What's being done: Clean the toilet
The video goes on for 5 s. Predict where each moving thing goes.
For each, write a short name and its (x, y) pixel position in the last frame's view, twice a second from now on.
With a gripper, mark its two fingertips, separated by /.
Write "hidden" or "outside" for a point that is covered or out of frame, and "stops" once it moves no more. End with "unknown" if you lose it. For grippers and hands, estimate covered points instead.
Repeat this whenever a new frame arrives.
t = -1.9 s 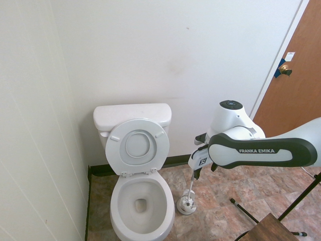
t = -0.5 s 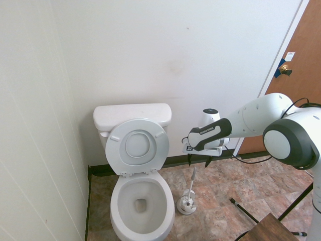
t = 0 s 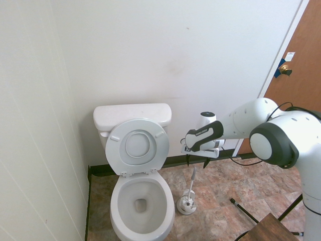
white toilet brush: (190, 189) (190, 189) (190, 189) (190, 189) (190, 189) (190, 189) (192, 190) (197, 189) (205, 185) (213, 180) (204, 166)
robot gripper: (188, 167)/(204, 169) (185, 169)/(199, 171) (186, 171)/(198, 172) (186, 173)/(197, 174) (187, 174)/(196, 176) (190, 175)/(196, 175) (193, 176)/(197, 176) (199, 174)/(203, 175) (209, 169)/(212, 169) (217, 163)/(221, 163) (209, 148)/(213, 149)

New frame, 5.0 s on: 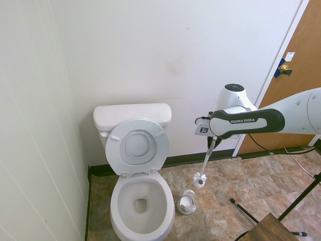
white toilet brush: (204, 166) (184, 171) (165, 175) (148, 180) (139, 184) (131, 191) (134, 195) (142, 198) (149, 202) (149, 199) (145, 194)
robot gripper: (209, 148)/(213, 149) (188, 155)/(193, 156) (168, 161)/(172, 162) (149, 167)/(154, 168) (136, 174)/(141, 175) (127, 182)/(132, 183) (131, 188)/(136, 189) (141, 192)/(145, 193) (151, 196)/(155, 197) (150, 190)/(154, 191) (145, 181)/(149, 182)

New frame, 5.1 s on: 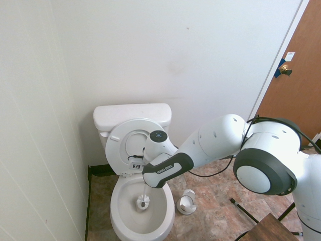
white toilet brush: (144, 194) (147, 190) (161, 183) (180, 175) (200, 168) (196, 175) (192, 181) (190, 183) (191, 184) (197, 184) (193, 187)
robot gripper: (144, 179)/(148, 180) (147, 175)/(151, 176) (163, 167)/(168, 168) (184, 159)/(188, 160) (204, 151)/(209, 152) (199, 158)/(203, 159) (194, 165)/(197, 166) (192, 166)/(196, 167) (196, 167)/(200, 168) (200, 168)/(203, 169) (195, 171)/(199, 172)

